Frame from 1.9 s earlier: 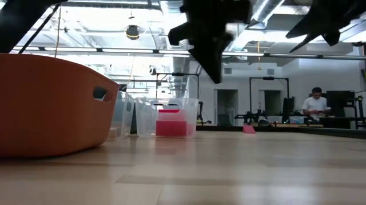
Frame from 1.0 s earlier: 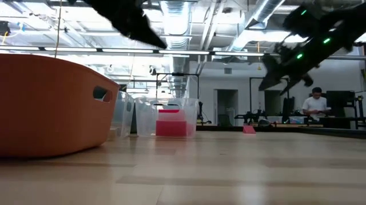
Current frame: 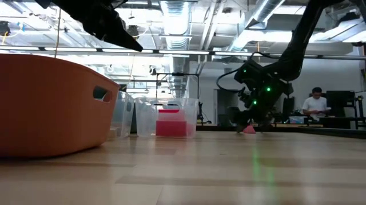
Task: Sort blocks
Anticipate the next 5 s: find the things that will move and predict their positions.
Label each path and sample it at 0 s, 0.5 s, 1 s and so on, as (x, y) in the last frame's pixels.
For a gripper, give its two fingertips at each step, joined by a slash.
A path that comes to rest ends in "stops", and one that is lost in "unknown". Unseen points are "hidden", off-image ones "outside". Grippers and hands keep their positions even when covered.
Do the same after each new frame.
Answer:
red wedge block: (249, 130) (247, 130) (242, 130) (242, 130) (241, 130) (238, 130) (231, 131) (228, 131) (230, 132) (233, 133) (244, 135)
robot's left gripper: (142, 49)/(142, 49) (141, 46)/(141, 46) (133, 45)/(133, 45) (133, 45)/(133, 45) (131, 48)/(131, 48) (130, 46)/(130, 46) (127, 41)/(127, 41) (128, 43)/(128, 43) (133, 51)/(133, 51) (130, 48)/(130, 48) (133, 44)/(133, 44)
robot's right gripper: (237, 134)/(250, 134) (240, 136)/(242, 135) (239, 121)/(239, 121) (232, 119)/(239, 119) (225, 133)/(239, 133) (228, 141)/(228, 141) (222, 130)/(222, 130) (220, 114)/(221, 114) (215, 137)/(225, 136) (217, 140)/(218, 140) (231, 129)/(231, 129)

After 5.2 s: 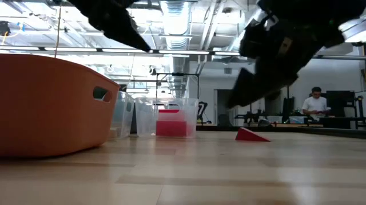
red wedge block: (250, 136) (250, 136) (250, 136) (250, 136) (250, 136) (246, 131) (217, 105) (187, 80) (149, 75) (126, 73) hidden
robot's left gripper: (146, 49)/(146, 49) (207, 70)/(206, 69) (244, 99)/(242, 99) (251, 114)/(250, 116) (250, 129)/(248, 133) (249, 136)/(248, 138) (242, 97)/(240, 97) (196, 75)/(192, 73) (152, 67)/(150, 66) (120, 87)/(119, 88) (113, 96)/(114, 98)
robot's right gripper: (234, 106)/(234, 106) (293, 93)/(293, 93) (299, 91)/(299, 91) (304, 92)/(304, 92) (301, 91)/(301, 91) (301, 91)/(301, 91) (301, 89)/(301, 89) (294, 84)/(294, 84) (286, 76)/(286, 76) stops

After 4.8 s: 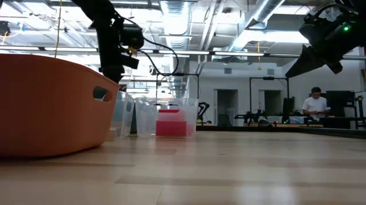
robot's left gripper: (115, 96)/(115, 98) (127, 77)/(128, 77) (149, 43)/(148, 40) (139, 52)/(134, 48) (108, 82)/(103, 80) (74, 73)/(61, 68) (31, 38)/outside (37, 43)/(6, 35) stops
robot's right gripper: (285, 75)/(285, 75) (287, 79)/(287, 79) (294, 71)/(294, 71) (296, 23)/(296, 23) (298, 33)/(298, 33) (296, 35)/(296, 35) (296, 42)/(296, 42) stops

